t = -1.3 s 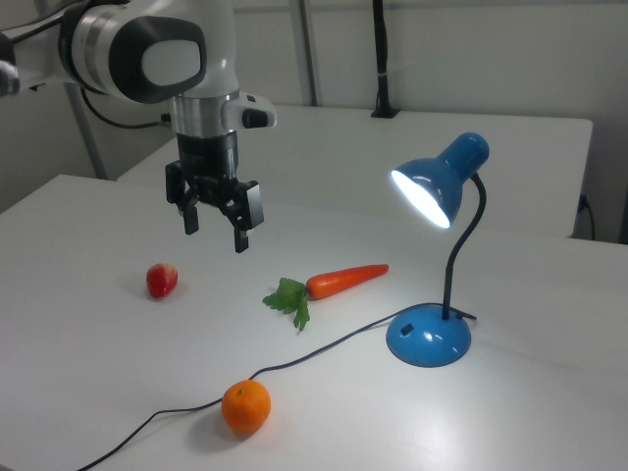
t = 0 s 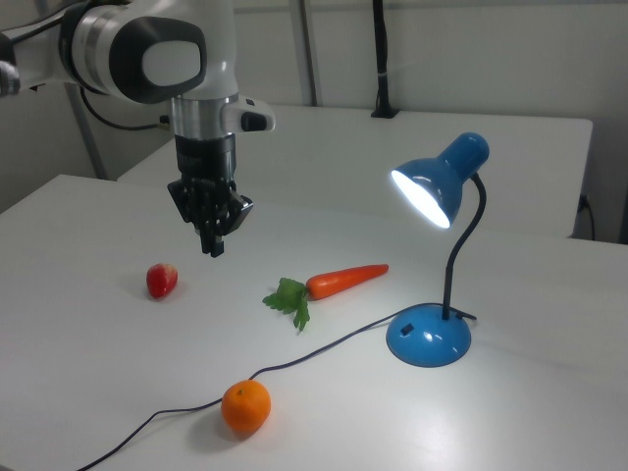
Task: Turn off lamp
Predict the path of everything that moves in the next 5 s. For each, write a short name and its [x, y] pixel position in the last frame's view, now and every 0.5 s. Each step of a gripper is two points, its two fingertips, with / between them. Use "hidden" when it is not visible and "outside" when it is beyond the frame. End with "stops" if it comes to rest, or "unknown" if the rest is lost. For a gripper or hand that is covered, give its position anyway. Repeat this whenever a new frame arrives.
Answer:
gripper: [223, 257]/[214, 254] [218, 255]/[218, 255] [236, 254]/[236, 254] [299, 266]/[299, 265] [358, 274]/[357, 274] [393, 296]/[392, 295] [403, 307]/[402, 306] [403, 319]/[403, 318] [406, 324]/[405, 324] [412, 329]/[412, 328] [414, 332]/[413, 331]

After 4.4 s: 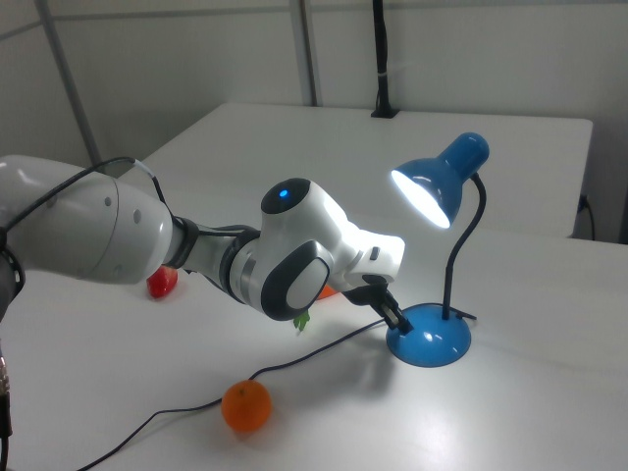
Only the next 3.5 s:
gripper: [412, 328]/[412, 328] [414, 332]/[413, 331] [413, 333]/[413, 332] [413, 335]/[412, 334] [392, 330]/[392, 330] [290, 288]/[288, 287] [230, 259]/[205, 246] [229, 243]/[191, 227]

